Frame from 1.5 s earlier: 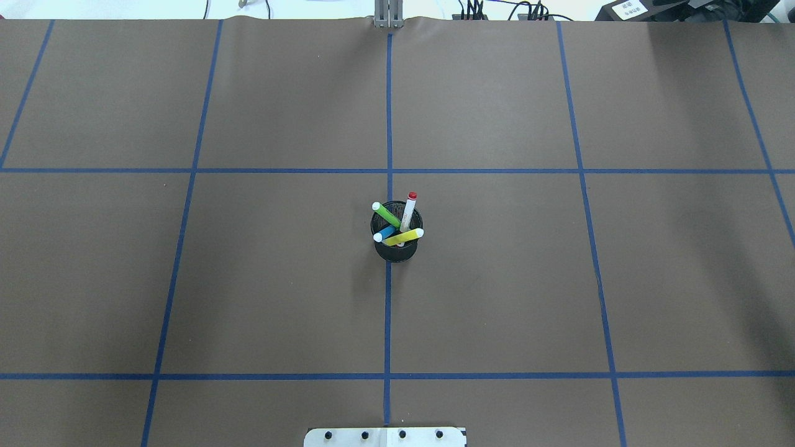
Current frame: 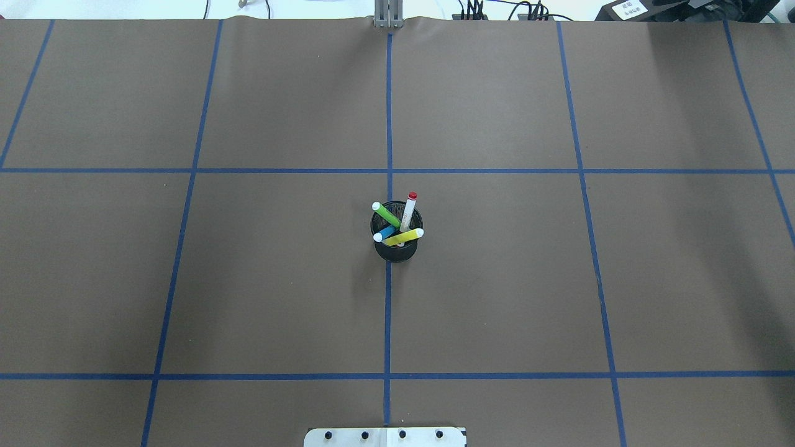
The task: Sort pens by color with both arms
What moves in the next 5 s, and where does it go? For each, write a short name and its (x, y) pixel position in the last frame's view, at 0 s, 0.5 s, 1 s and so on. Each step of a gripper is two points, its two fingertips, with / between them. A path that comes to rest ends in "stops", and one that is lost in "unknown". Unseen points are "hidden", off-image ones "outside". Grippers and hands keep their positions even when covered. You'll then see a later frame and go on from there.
robot's right gripper: outside outside (777, 184)/outside (670, 174)/(712, 174) (528, 191)/(578, 196) (403, 219)/(458, 225) (363, 228)/(417, 236) (355, 235)/(403, 244) (351, 233)/(391, 242) (357, 234)/(392, 242) (365, 235)/(389, 241)

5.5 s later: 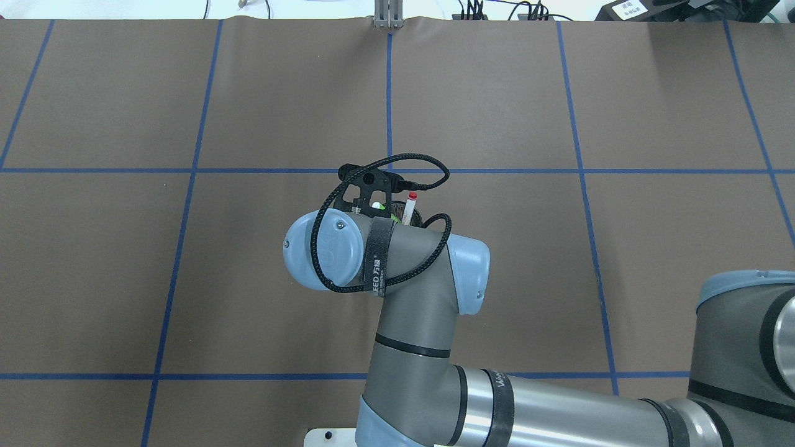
robot's left gripper: outside outside outside outside outside outside outside outside outside outside outside/(16, 146)
robot's right gripper: (367, 235)/(391, 241) (376, 236)/(386, 238) (382, 214)/(392, 216) (397, 165)/(409, 169) (434, 100)/(445, 103) (455, 94)/(464, 95) (464, 104)/(473, 104) (466, 113)/(475, 113) (465, 119)/(479, 118) (462, 118)/(489, 117) (509, 132)/(549, 130)

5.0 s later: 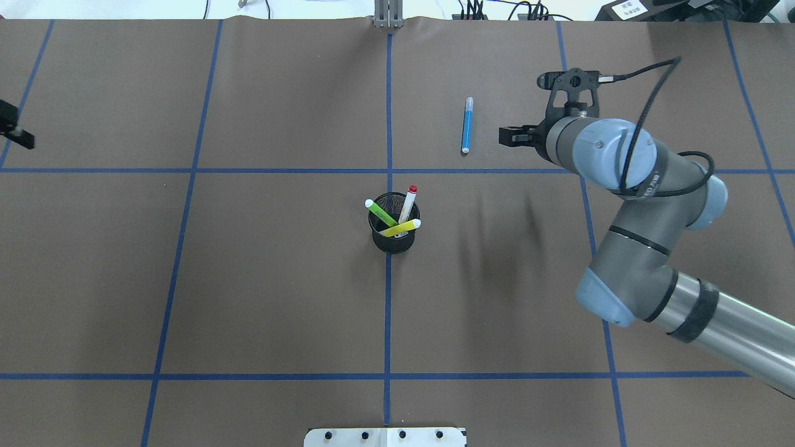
robot's left gripper: outside/(29, 145) (152, 176)/(204, 147) (252, 199)/(302, 169) (295, 199)/(343, 173) (345, 172)/(394, 146) (391, 157)/(440, 132) (388, 168)/(440, 158) (381, 177)/(432, 180) (394, 179)/(443, 190) (397, 186)/(442, 197) (390, 181)/(435, 193)
robot's right gripper: (513, 132)/(555, 131) (595, 132)/(642, 132) (677, 138)/(724, 135) (707, 145)/(752, 143) (717, 151)/(763, 149) (725, 156)/(770, 153) stops

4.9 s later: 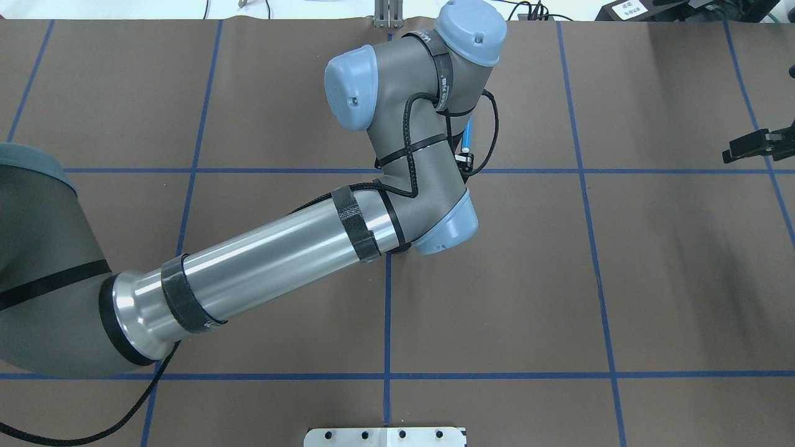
white marker with red cap: hidden hidden hidden hidden hidden (406, 109) (388, 56) (388, 47) hidden hidden hidden
robot's left gripper: (391, 183)/(436, 194) (391, 182)/(433, 193) (399, 187)/(424, 194) (406, 189)/(415, 192) (408, 145)/(418, 147) (400, 88)/(410, 89) (378, 38)/(387, 38) (383, 38)/(393, 38) (407, 61)/(416, 61) (419, 78)/(427, 78) (420, 86)/(430, 86)
robot's right gripper: (726, 158)/(772, 155) (726, 158)/(772, 155) (726, 157)/(771, 154) (725, 156)/(771, 153) (724, 154)/(769, 152) (723, 153)/(769, 150) (724, 147)/(771, 143) stops

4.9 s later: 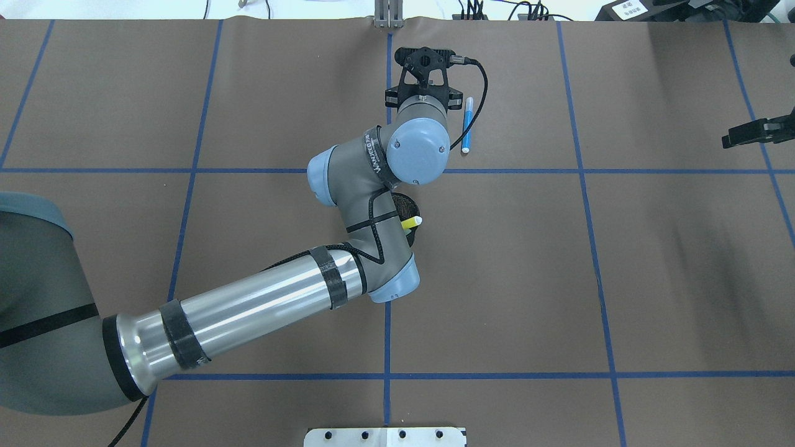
robot's left gripper: (420, 85)/(429, 85) (409, 92)/(445, 95) (413, 84)/(460, 89) (362, 66)/(411, 72) (251, 59)/(300, 64) (143, 75)/(189, 69) (56, 85)/(98, 69) (34, 87)/(77, 69) (31, 88)/(74, 70) (30, 89)/(73, 71) (25, 97)/(67, 79)
robot's right gripper: (725, 142)/(772, 138) (725, 141)/(771, 136) (720, 136)/(767, 131) (701, 118)/(747, 118) (603, 125)/(645, 138) (488, 167)/(529, 188) (428, 191)/(470, 214) (400, 189)/(442, 214) (367, 184)/(414, 203) (352, 193)/(401, 205) (344, 208)/(388, 210)

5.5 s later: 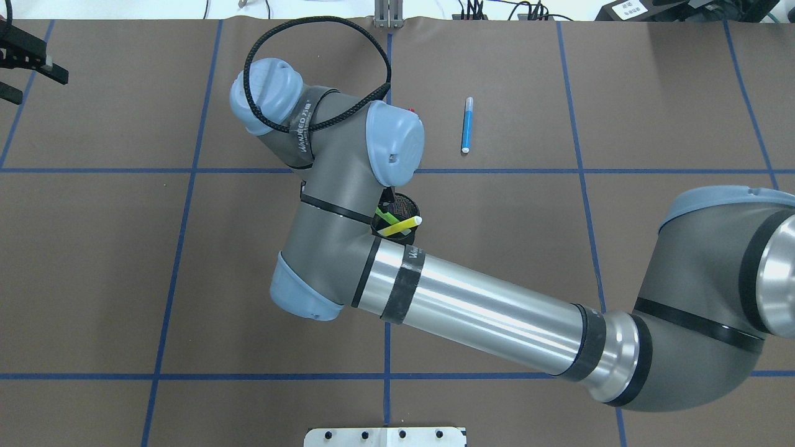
green pen: (388, 217) (388, 217) (388, 217) (388, 217) (389, 216) (390, 216) (385, 169) (381, 134) hidden hidden hidden
yellow pen: (399, 227) (399, 227) (399, 227) (399, 227) (399, 227) (399, 226) (400, 217) (401, 211) (401, 211) hidden hidden
robot's right gripper: (348, 213)/(384, 209) (352, 211)/(385, 203) (359, 211)/(389, 203) (364, 209)/(389, 201) (373, 209)/(386, 204) (374, 206)/(383, 203) (366, 170)/(375, 168) (356, 106)/(366, 103) (358, 68)/(368, 66) (366, 70)/(374, 69) (363, 87)/(371, 85)

